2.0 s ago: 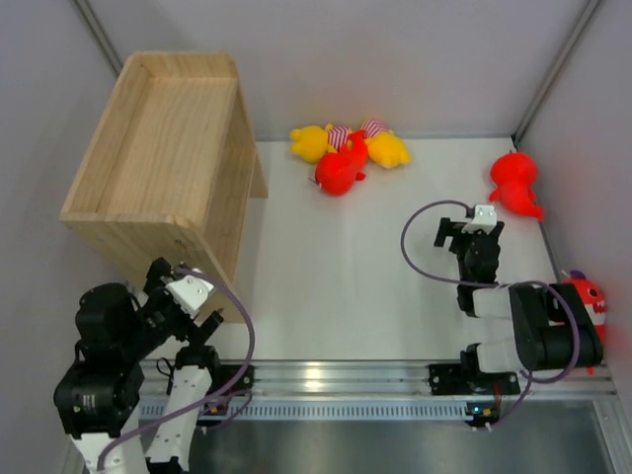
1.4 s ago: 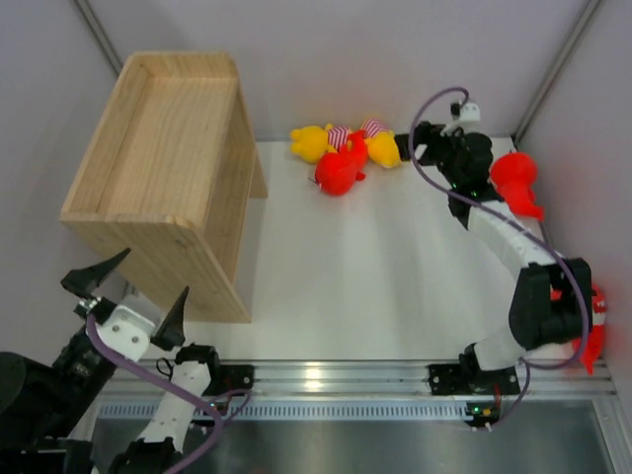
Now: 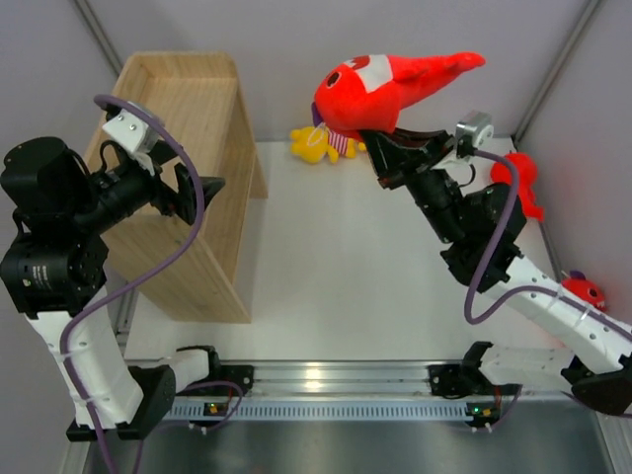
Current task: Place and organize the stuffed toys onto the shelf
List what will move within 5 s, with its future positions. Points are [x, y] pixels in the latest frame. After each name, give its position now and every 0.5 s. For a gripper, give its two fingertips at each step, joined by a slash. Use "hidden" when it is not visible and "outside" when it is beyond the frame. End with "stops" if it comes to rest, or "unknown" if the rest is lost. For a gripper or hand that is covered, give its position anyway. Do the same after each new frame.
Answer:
red shark plush: [380, 91] [289, 131] [249, 148] [250, 148] [254, 155] [259, 163] [244, 102] [189, 79] [179, 83] [185, 84] [187, 86]
robot's left gripper: [182, 149]/[222, 181] [196, 156]/[231, 194] [212, 178]/[213, 180] [213, 167]/[216, 171] [218, 173]/[221, 177] [220, 173]/[223, 178] [124, 110]/[181, 137] [98, 118]/[159, 131] [104, 121]/[163, 134] [108, 124]/[166, 138] [111, 130]/[168, 144]
robot's right gripper: [357, 123]/[358, 123] [257, 173]/[257, 173] [235, 207]/[245, 187] [336, 199]/[366, 146] [269, 116]/[305, 81] [286, 143]/[287, 143] [284, 57]/[285, 56] [223, 83]/[224, 82] [198, 92]/[220, 79] [225, 100]/[258, 72] [427, 61]/[476, 53]

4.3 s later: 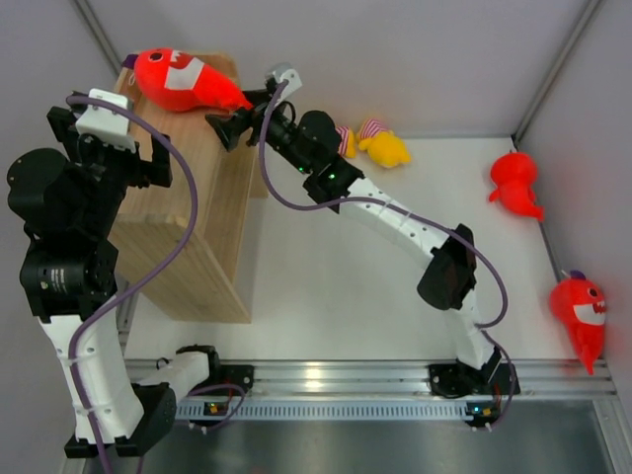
red shark plush: [515, 184] [515, 184] [515, 184] [515, 184] [519, 188] [519, 188] [522, 185] [520, 179] [470, 104] [397, 132] [297, 129]
robot's left gripper: [106, 124]/[165, 138] [111, 128]/[168, 142] [107, 133]/[166, 149] [102, 148]/[162, 164] [104, 147]/[163, 163] [106, 147]/[165, 164] [106, 147]/[165, 164] [101, 146]/[161, 163] [101, 146]/[161, 163] [173, 141]/[215, 174] [202, 139]/[234, 183]
robot's right gripper: [207, 117]/[238, 95] [330, 68]/[372, 36] [516, 125]/[546, 142] [526, 183]/[543, 209] [520, 195]/[530, 224] [528, 203]/[534, 234] [519, 205]/[521, 223] [517, 199]/[517, 199] [501, 91]/[501, 91] [409, 59]/[409, 59] [327, 36]/[327, 36]

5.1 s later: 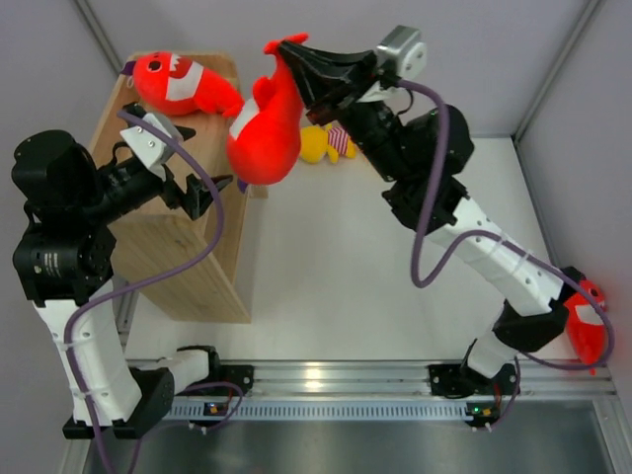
red shark plush: [267, 124] [249, 129] [245, 126] [222, 100] [169, 112] [166, 139] [172, 122] [175, 124] [182, 141] stops
robot's left gripper: [194, 133]/[229, 176] [205, 141]/[236, 188] [206, 142]/[237, 188] [191, 125]/[191, 125] [108, 124]/[108, 124] [114, 143]/[114, 143] [113, 121]/[113, 121] [111, 121]/[122, 125] [97, 137]/[143, 155] [98, 145]/[144, 162] [98, 147]/[145, 163]
robot's right gripper: [278, 47]/[278, 47] [226, 59]/[226, 59] [236, 52]/[236, 52] [213, 77]/[213, 77] [203, 120]/[203, 120] [217, 135]/[217, 135] [223, 161]/[231, 132] [241, 120]/[256, 87] [221, 115]/[237, 87] [220, 146]/[237, 125] [215, 151]/[230, 131]

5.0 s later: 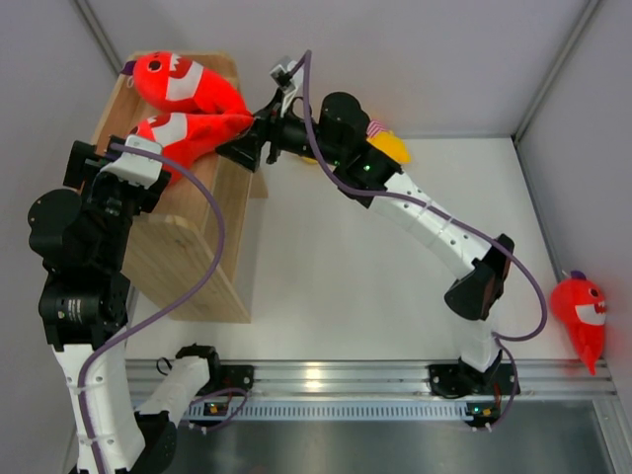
red shark plush: [182, 141] [176, 132] [176, 135] [177, 128] [172, 117] [163, 130] stops
robot's left gripper: [98, 147]/[145, 163] [93, 150]/[146, 167] [95, 156]/[145, 172] [91, 130]/[135, 142] [81, 137]/[134, 151] [96, 161]/[152, 178] [99, 160]/[155, 177] [100, 161]/[156, 176] [105, 160]/[162, 177] [110, 157]/[166, 176] [112, 157]/[168, 177]
robot's right gripper: [214, 151]/[230, 131] [199, 136]/[215, 120] [199, 131]/[199, 131] [209, 140]/[209, 140] [198, 129]/[198, 129] [193, 155]/[210, 130] [214, 168]/[236, 137] [363, 146]/[404, 134] [551, 238]/[569, 271] [575, 271]/[581, 306] [579, 296]/[579, 297]

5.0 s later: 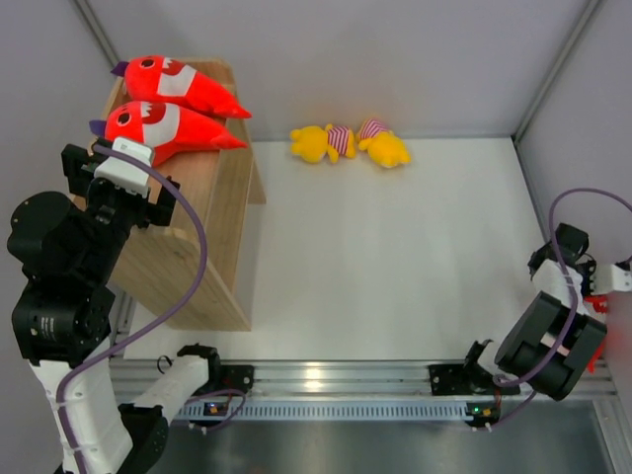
red shark plush: [581, 315] [547, 234] [439, 164] [332, 149] [275, 149] [267, 147] [267, 147] [269, 161] [272, 175] [269, 180] [255, 177]
robot's left gripper: [112, 157]/[168, 177] [134, 156]/[185, 181] [178, 156]/[219, 191] [200, 144]/[235, 180] [210, 141]/[242, 181] [226, 147]/[251, 193] [237, 165]/[238, 167] [245, 182]/[246, 185] [244, 198]/[245, 201] [245, 199]/[246, 202] [241, 196]/[243, 200]
robot's right gripper: [578, 296]/[578, 296] [544, 225]/[544, 225] [430, 161]/[431, 161] [330, 157]/[330, 157] [269, 164]/[269, 164] [264, 160]/[264, 160] [247, 175]/[265, 166] [361, 203]/[400, 150] [323, 192]/[329, 148] [312, 180]/[317, 138] [310, 155]/[310, 154]

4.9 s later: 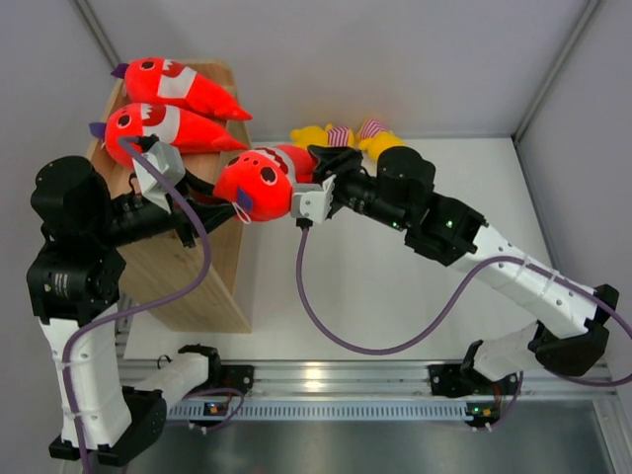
red shark plush: [269, 182] [218, 164] [151, 190] [150, 183] [149, 181] [147, 178] [160, 192] [163, 194] [155, 195] [138, 192] [137, 193]
robot's left gripper: [245, 200]/[246, 203] [171, 147]/[172, 148] [55, 163]/[67, 163] outside/[45, 159] [82, 170]/[118, 176] [60, 172]/[99, 176] [60, 188]/[116, 199] [70, 193]/[124, 207] [46, 192]/[109, 205] [42, 188]/[106, 199] [35, 194]/[111, 206]
robot's right gripper: [307, 161]/[308, 150] [275, 167]/[275, 166] [214, 151]/[214, 151] [215, 155]/[215, 155] [204, 175]/[212, 156] [222, 192]/[241, 144] [240, 184]/[259, 135] [219, 199]/[228, 167] [205, 207]/[210, 191] [186, 199]/[192, 187] [199, 193]/[222, 152]

